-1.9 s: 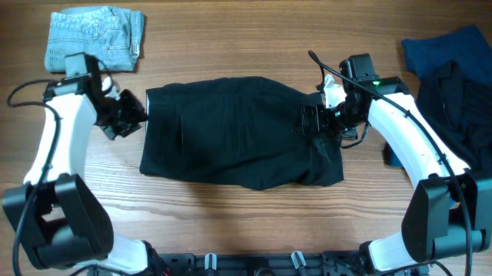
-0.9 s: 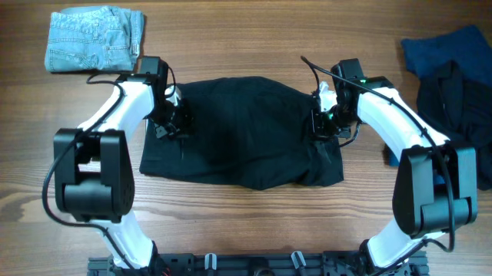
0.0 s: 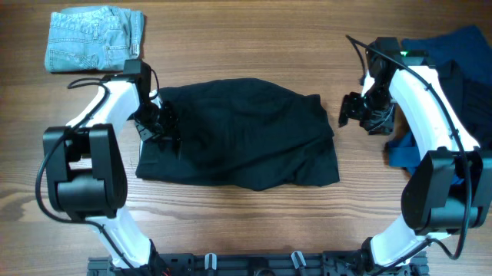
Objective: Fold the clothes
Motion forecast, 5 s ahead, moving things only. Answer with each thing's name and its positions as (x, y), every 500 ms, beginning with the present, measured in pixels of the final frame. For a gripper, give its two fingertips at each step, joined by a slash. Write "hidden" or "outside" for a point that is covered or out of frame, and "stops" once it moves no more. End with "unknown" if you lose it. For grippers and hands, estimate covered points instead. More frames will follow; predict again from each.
black shorts: (238, 134) (238, 134) (242, 135) (256, 137) (273, 138) (273, 138) (273, 138) (252, 137) (225, 135) (175, 112) (118, 83)
robot's left gripper: (171, 137)/(177, 133) (160, 127)/(168, 122) (174, 141)/(182, 136) (164, 148)/(171, 144) (161, 152)/(189, 133) (171, 158)/(197, 140) (183, 153)/(205, 136) (203, 149)/(203, 149) (151, 143)/(152, 142) (124, 100)/(124, 100) (95, 40)/(96, 40)
robot's right gripper: (342, 126)/(369, 132) (273, 129)/(283, 128) (275, 151)/(282, 151) (307, 149)/(325, 152) (299, 136)/(334, 143) (293, 136)/(326, 138) (295, 139)/(328, 141) (295, 141)/(328, 143) stops

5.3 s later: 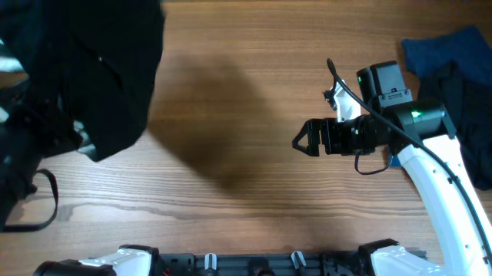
black shorts: (85, 65) (131, 84) (206, 87) (298, 78) (322, 91) (357, 79) (362, 83) (375, 90) (362, 100) (292, 108) (260, 102)
robot's left gripper: (63, 65)/(63, 65) (105, 45)/(106, 45) (164, 24)/(165, 24) (307, 8)/(307, 8) (326, 36)/(326, 36) (381, 0)/(381, 0) (397, 10)/(397, 10) outside (341, 4)/(342, 4) (256, 44)/(257, 44) (180, 36)/(182, 35)
robot's right gripper: (297, 143)/(331, 143) (297, 143)/(331, 143) (300, 141)/(335, 143) (336, 134)/(371, 146) (362, 132)/(397, 150) (374, 134)/(407, 154) (416, 138)/(442, 170) (423, 140)/(447, 173) stops

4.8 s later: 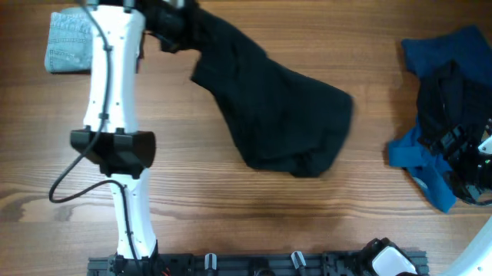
black shorts: (273, 103) (241, 99) (218, 101) (214, 101) stops
robot's left gripper: (210, 40)/(212, 39) (158, 39)/(164, 35) (135, 47)/(156, 37) (116, 40)/(149, 22) (83, 52)/(131, 41) (65, 148)/(116, 138) (86, 129)/(134, 114) (78, 132)/(116, 106) (88, 111)/(117, 87) (99, 110)/(128, 93) (110, 109)/(137, 97)
robot's right gripper: (422, 140)/(446, 174) (422, 140)/(446, 173) (420, 138)/(444, 171) (417, 137)/(441, 169) (409, 142)/(434, 172) (400, 148)/(427, 174) (394, 151)/(422, 176) (370, 164)/(403, 176) (349, 175)/(381, 177) (331, 167)/(360, 163) (267, 161)/(297, 151)

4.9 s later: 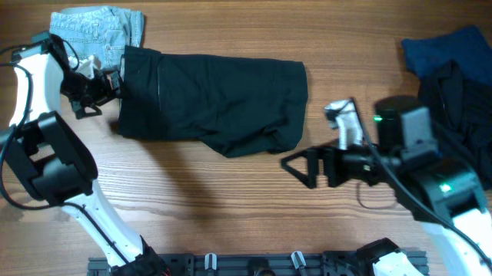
black shorts: (214, 101) (214, 101) (214, 101) (193, 109) (169, 114) (187, 117) (204, 119) (205, 120) (203, 121) (196, 122) (194, 119)
robot's left gripper: (105, 111)/(133, 97) (116, 104)/(144, 94) (131, 108)/(138, 106) (116, 114)/(117, 114) (78, 118)/(78, 118) (123, 96)/(123, 96) (165, 98)/(165, 98) (149, 100)/(149, 100) (145, 106)/(145, 106) (122, 109)/(122, 109) (109, 109)/(109, 109)
robot's right gripper: (281, 160)/(311, 149) (249, 161)/(281, 155) (249, 160)/(280, 154) (253, 163)/(287, 158) (253, 161)/(286, 156) (254, 164)/(288, 158) (260, 166)/(295, 161) (247, 150)/(280, 147) (243, 143)/(247, 143) (249, 156)/(253, 156) (273, 153)/(275, 153)

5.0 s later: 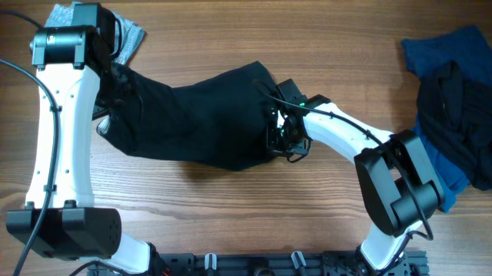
black shorts: (194, 119) (196, 124) (192, 126) (205, 129) (223, 133) (233, 135) (243, 135) (251, 136) stops
robot's left gripper: (109, 109)/(109, 109) (114, 101)/(114, 101) (108, 102)/(109, 101) (133, 101)/(133, 101) (182, 111)/(182, 111) (213, 106)/(213, 106) (246, 100)/(250, 99) (270, 104)/(273, 103) (192, 120)/(231, 107) (171, 110)/(212, 89) (149, 145)/(186, 117)
robot's right gripper: (273, 153)/(275, 153) (261, 169)/(271, 169) (267, 155)/(294, 155) (254, 142)/(286, 142) (302, 124)/(333, 138) (306, 133)/(335, 145) (302, 137)/(332, 148) (302, 139)/(332, 151) (315, 130)/(349, 143) (333, 141)/(370, 153) (326, 142)/(363, 155)

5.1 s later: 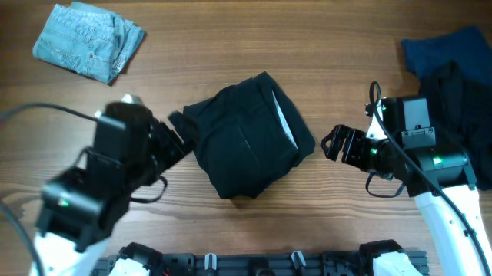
black shorts: (251, 136) (251, 136) (251, 136) (259, 129) (261, 122) (239, 95) (191, 63) (135, 42) (116, 28) (99, 20) (87, 37)
robot's left gripper: (160, 149)/(194, 123) (192, 175)/(218, 150) (199, 174)/(226, 153) (224, 150)/(245, 133) (232, 143)/(232, 143) (208, 101)/(209, 101) (164, 55)/(165, 54) (99, 34)/(100, 33) (77, 7)/(77, 6) outside (67, 60)/(68, 60)
robot's right gripper: (326, 143)/(363, 156) (325, 149)/(362, 161) (324, 152)/(361, 163) (324, 153)/(361, 164) (324, 154)/(361, 164) (324, 155)/(361, 165) (324, 160)/(362, 169) (326, 167)/(364, 177) (326, 166)/(364, 178) (325, 165)/(363, 178) (322, 164)/(359, 177)

